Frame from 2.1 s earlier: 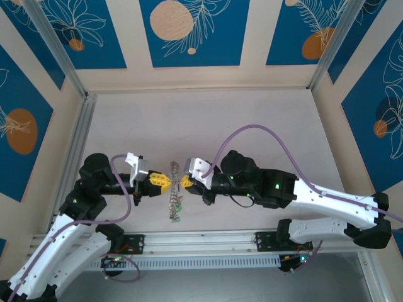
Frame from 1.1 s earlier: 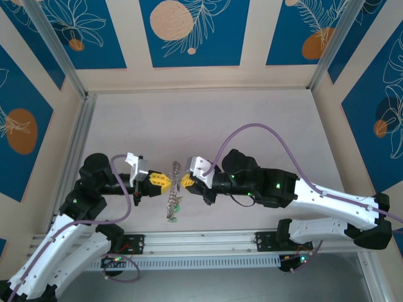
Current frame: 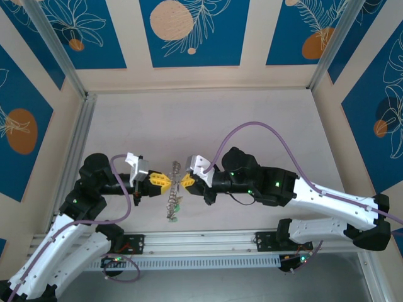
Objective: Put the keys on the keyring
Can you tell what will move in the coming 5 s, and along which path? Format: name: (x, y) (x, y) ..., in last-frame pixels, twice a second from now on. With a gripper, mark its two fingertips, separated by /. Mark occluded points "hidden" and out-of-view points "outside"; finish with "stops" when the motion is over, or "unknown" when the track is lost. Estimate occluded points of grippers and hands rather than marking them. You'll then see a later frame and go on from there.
robot's right gripper: (182, 183)/(182, 183) (182, 184)/(182, 184) (179, 185)/(179, 185) (179, 185)/(179, 185) (178, 184)/(178, 184) (178, 183)/(178, 183) (178, 183)/(179, 183) (181, 186)/(183, 176) (175, 191)/(178, 177) (175, 182)/(176, 177) (177, 179)/(177, 179)

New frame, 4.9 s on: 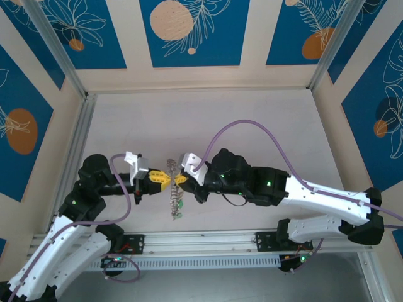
robot's right gripper: (177, 179)/(177, 179) (178, 183)/(178, 183) (175, 180)/(176, 178) (179, 182)/(180, 181) (182, 182)/(183, 179) (178, 183)/(179, 180) (177, 182)/(178, 180) (177, 193)/(178, 189) (186, 173)/(187, 169) (181, 184)/(181, 179) (175, 183)/(176, 179)

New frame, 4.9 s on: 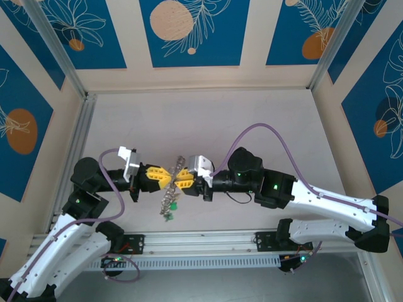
large metal keyring with keys: (173, 187) (172, 186) (174, 180) (176, 177) (178, 179) (177, 179) (181, 179) (186, 176) (194, 163) stops
key with black tag: (175, 185) (175, 185) (177, 179) (180, 176) (183, 177) (181, 177) (185, 177) (190, 173) (199, 162) stops
robot's left gripper: (171, 176)/(171, 176) (171, 176)/(171, 176) (171, 173)/(171, 177) (164, 171)/(165, 177) (169, 164)/(170, 171) (176, 163)/(177, 170) (179, 169)/(179, 169) (183, 163)/(183, 163) (196, 150)/(196, 151) (194, 148)/(194, 148) (193, 149)/(193, 149)
robot's right gripper: (176, 183)/(176, 179) (175, 181)/(175, 178) (176, 175)/(176, 175) (183, 166)/(183, 166) (184, 170)/(184, 170) (181, 170)/(181, 170) (182, 171)/(182, 171) (189, 168)/(191, 160) (200, 156)/(201, 151) (202, 156)/(203, 151) (197, 154)/(197, 154)

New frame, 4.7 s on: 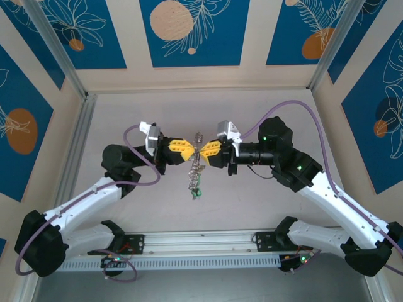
large metal keyring with keys: (196, 164) (196, 164) (195, 164) (194, 163) (194, 160) (192, 154) (191, 162) (191, 165) (193, 168) stops
key with black tag: (199, 162) (199, 161) (198, 160) (197, 161) (197, 158) (196, 153) (195, 159) (196, 162) (196, 166) stops
robot's left gripper: (193, 149)/(193, 149) (193, 148)/(193, 148) (194, 148)/(194, 148) (193, 150)/(193, 150) (185, 145)/(186, 155) (181, 150)/(182, 160) (188, 147)/(188, 155) (191, 152)/(191, 152) (192, 155)/(192, 156) stops
robot's right gripper: (200, 154)/(201, 152) (196, 154)/(197, 152) (204, 154)/(207, 144) (194, 153)/(194, 153) (197, 140)/(197, 140) (196, 145)/(196, 145) (194, 153)/(194, 153) (193, 154)/(193, 154) (194, 162)/(195, 156) (198, 160)/(198, 160) (195, 160)/(195, 160)

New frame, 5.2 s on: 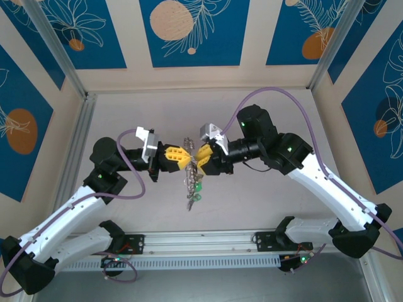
large metal keyring with keys: (191, 171) (190, 172) (190, 174) (188, 172) (190, 179) (185, 173) (187, 172) (188, 175) (190, 173) (186, 181) (186, 179)
key with black tag: (195, 169) (194, 171) (195, 172) (192, 172) (194, 177) (190, 174) (190, 174) (192, 173) (195, 170) (190, 178) (190, 178)
robot's left gripper: (190, 158)/(190, 158) (189, 162)/(189, 162) (189, 164)/(189, 164) (189, 163)/(189, 163) (186, 165)/(186, 165) (187, 164)/(187, 164) (187, 164)/(187, 165) (187, 162)/(187, 165) (178, 159)/(179, 166) (186, 166)/(186, 172) (188, 171)/(188, 171)
robot's right gripper: (195, 166)/(196, 159) (200, 171)/(199, 160) (195, 167)/(195, 165) (191, 167)/(191, 167) (198, 174)/(198, 162) (187, 169)/(187, 163) (188, 169)/(188, 164) (191, 166)/(191, 166) (194, 163)/(194, 163) (192, 172)/(192, 172) (193, 172)/(193, 172)

